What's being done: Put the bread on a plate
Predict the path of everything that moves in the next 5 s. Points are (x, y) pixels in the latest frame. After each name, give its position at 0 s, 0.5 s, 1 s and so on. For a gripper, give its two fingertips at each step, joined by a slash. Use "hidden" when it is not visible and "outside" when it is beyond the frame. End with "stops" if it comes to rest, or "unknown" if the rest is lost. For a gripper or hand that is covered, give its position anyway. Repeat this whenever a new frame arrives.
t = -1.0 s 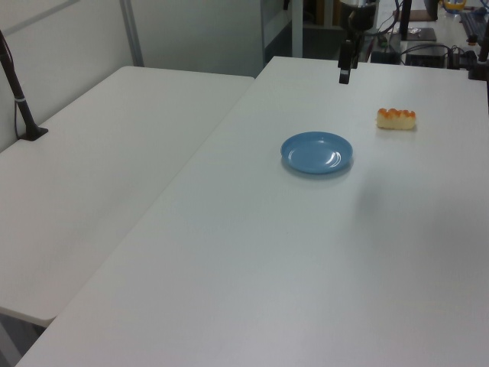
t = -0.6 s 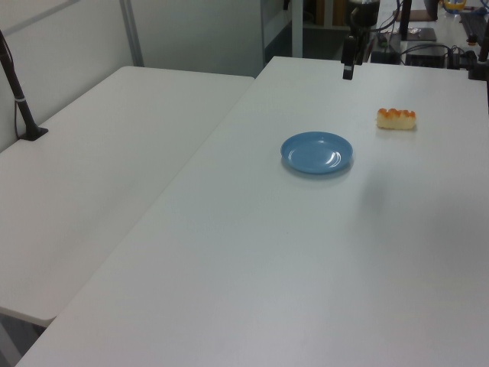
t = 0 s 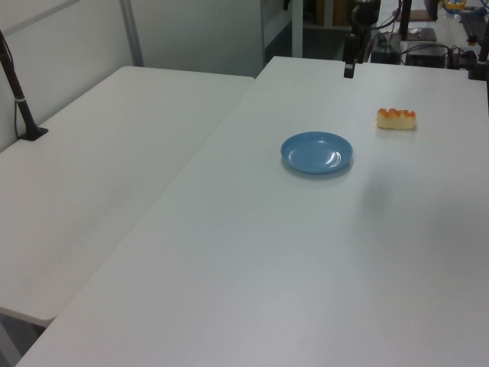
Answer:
golden bread roll: (396, 119) (396, 119) (396, 119) (396, 119) (396, 119) (388, 113) (370, 97) (331, 114) (314, 143) (307, 147) (306, 148)
gripper: (358, 63)/(349, 77) (369, 60)/(362, 73) (383, 85)/(377, 101) (390, 101)/(387, 118) (395, 111)/(393, 128) (394, 116)/(394, 123) (369, 98)/(367, 103) (330, 116)/(327, 121) (315, 139)/(310, 147) (313, 130)/(304, 146) (342, 80)/(330, 92)

